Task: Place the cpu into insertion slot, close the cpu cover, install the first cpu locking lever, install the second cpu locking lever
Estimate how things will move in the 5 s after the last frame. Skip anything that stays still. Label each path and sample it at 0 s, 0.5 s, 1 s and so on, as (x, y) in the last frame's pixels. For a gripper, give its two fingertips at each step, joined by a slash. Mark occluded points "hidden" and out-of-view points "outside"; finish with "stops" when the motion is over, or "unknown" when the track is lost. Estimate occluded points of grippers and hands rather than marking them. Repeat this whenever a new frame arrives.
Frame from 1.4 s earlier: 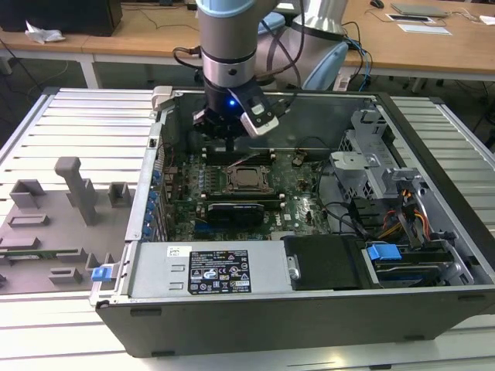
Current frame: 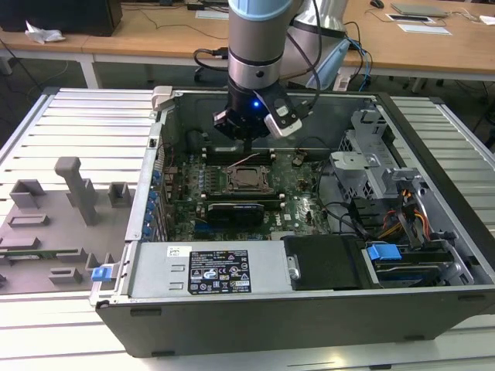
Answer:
gripper: (247, 150)/(247, 150) (247, 150)/(247, 150) (249, 150)/(249, 150) (253, 150)/(252, 150) (251, 151)/(251, 151) (251, 155)/(250, 155) (251, 156)/(250, 156) (252, 158)/(252, 158) (254, 159)/(254, 159) (258, 158)/(258, 158) (258, 158)/(258, 158)

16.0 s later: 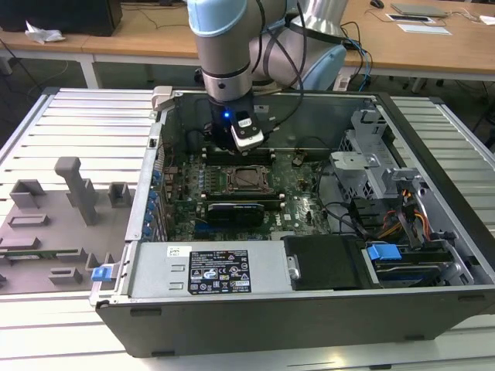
gripper: (241, 163)/(241, 163) (244, 163)/(244, 163) (248, 164)/(248, 164) (247, 167)/(247, 167) (247, 171)/(247, 171) (248, 177)/(248, 177) (248, 174)/(248, 174) (249, 170)/(248, 170) stops

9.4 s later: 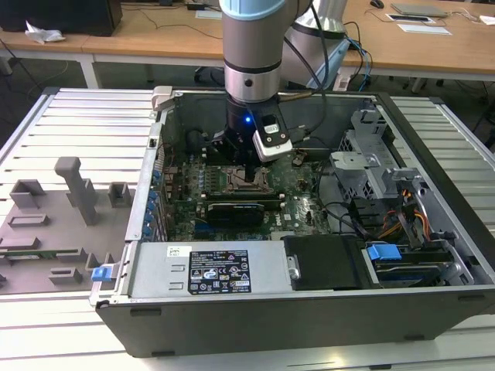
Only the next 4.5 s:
gripper: (251, 180)/(251, 180) (250, 181)/(249, 181) (249, 182)/(249, 182) (248, 184)/(248, 184) (247, 186)/(247, 186) (247, 188)/(247, 188) (247, 189)/(246, 189) (245, 190)/(244, 190) (240, 190)/(239, 190) (237, 190)/(236, 190)

